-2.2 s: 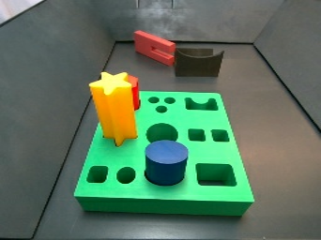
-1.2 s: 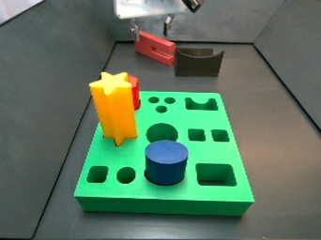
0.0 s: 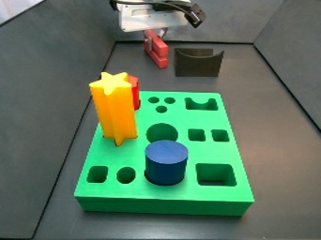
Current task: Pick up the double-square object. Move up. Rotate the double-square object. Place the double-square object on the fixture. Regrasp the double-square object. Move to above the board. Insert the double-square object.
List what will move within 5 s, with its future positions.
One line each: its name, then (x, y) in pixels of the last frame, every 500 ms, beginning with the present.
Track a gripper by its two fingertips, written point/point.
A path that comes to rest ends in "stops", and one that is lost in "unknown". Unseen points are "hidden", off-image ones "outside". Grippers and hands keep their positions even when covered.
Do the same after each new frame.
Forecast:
red slotted double-square block: (155, 48) (154, 44) (154, 29) (149, 25) (144, 20) (141, 17) (141, 17) stops
gripper: (161, 48)/(150, 50) (160, 44)/(149, 46) (160, 31)/(148, 32) (151, 20)/(138, 21) (151, 19)/(138, 19) (151, 20)/(138, 19) (150, 21)/(139, 18) (148, 21)/(141, 17) (146, 21)/(143, 17) (144, 22)/(145, 17) (142, 21)/(147, 17)

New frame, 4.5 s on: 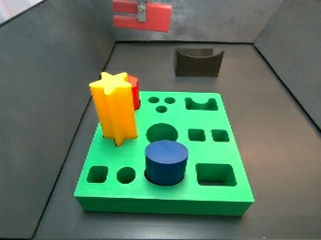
red slotted double-square block: (142, 16) (143, 16) (144, 17) (144, 17) (144, 22) (143, 30) (142, 38) (143, 50) stops
gripper: (144, 22)/(145, 17) (142, 21)/(147, 17) (140, 21)/(149, 17) (138, 20)/(150, 18) (138, 20)/(151, 19) (137, 22)/(151, 22) (138, 39)/(150, 39) (139, 52)/(151, 52) (139, 53)/(151, 53) (132, 53)/(158, 53) (131, 39)/(159, 38)

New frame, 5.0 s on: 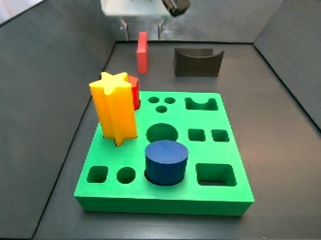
gripper: (131, 39)/(159, 38) (129, 21)/(158, 21) (129, 24)/(157, 20) (131, 26)/(154, 19) (135, 27)/(150, 18) (140, 28)/(146, 17) (146, 28)/(141, 17) (151, 27)/(136, 18) (154, 26)/(132, 19) (157, 24)/(129, 21) (158, 23)/(128, 22)

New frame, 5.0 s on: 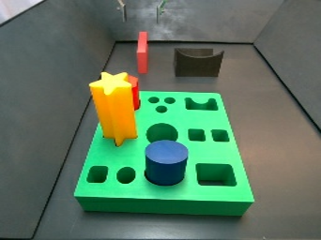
red slotted double-square block: (142, 52) (142, 52) (142, 52) (142, 51) (142, 47) (141, 31) (140, 14) (138, 2) (150, 0) (166, 7) (182, 12)
gripper: (158, 23)/(128, 22) (157, 38)/(129, 37) (156, 51)/(130, 50) (157, 61)/(131, 60) (150, 55)/(138, 55) (151, 40)/(138, 40) (151, 23)/(137, 23) (149, 2)/(135, 2) (159, 8)/(145, 8) (175, 16)/(160, 16) (191, 21)/(176, 22)

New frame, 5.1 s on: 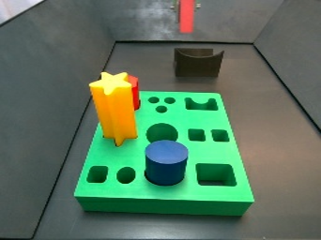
red slotted double-square block: (186, 13) (194, 7) (203, 0) (202, 0) (200, 13) (202, 35) (202, 38) (201, 42) stops
gripper: (194, 22)/(178, 22) (207, 7)/(191, 8) (213, 6)/(197, 8) (213, 6)/(197, 7) (209, 27)/(194, 27) (207, 51)/(194, 50) (208, 52)/(195, 52) (219, 45)/(188, 44) (225, 21)/(191, 20) (235, 0)/outside outside

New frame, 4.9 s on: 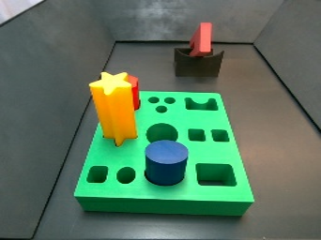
red slotted double-square block: (201, 42) (201, 42) (201, 42) (201, 42) (201, 42) (201, 42) (201, 42) (201, 42) (201, 41) (202, 33) (202, 9)
gripper: outside outside outside outside outside outside outside (223, 27)/(189, 26) (219, 49)/(187, 49) (211, 37)/(196, 37) (211, 9)/(195, 8)

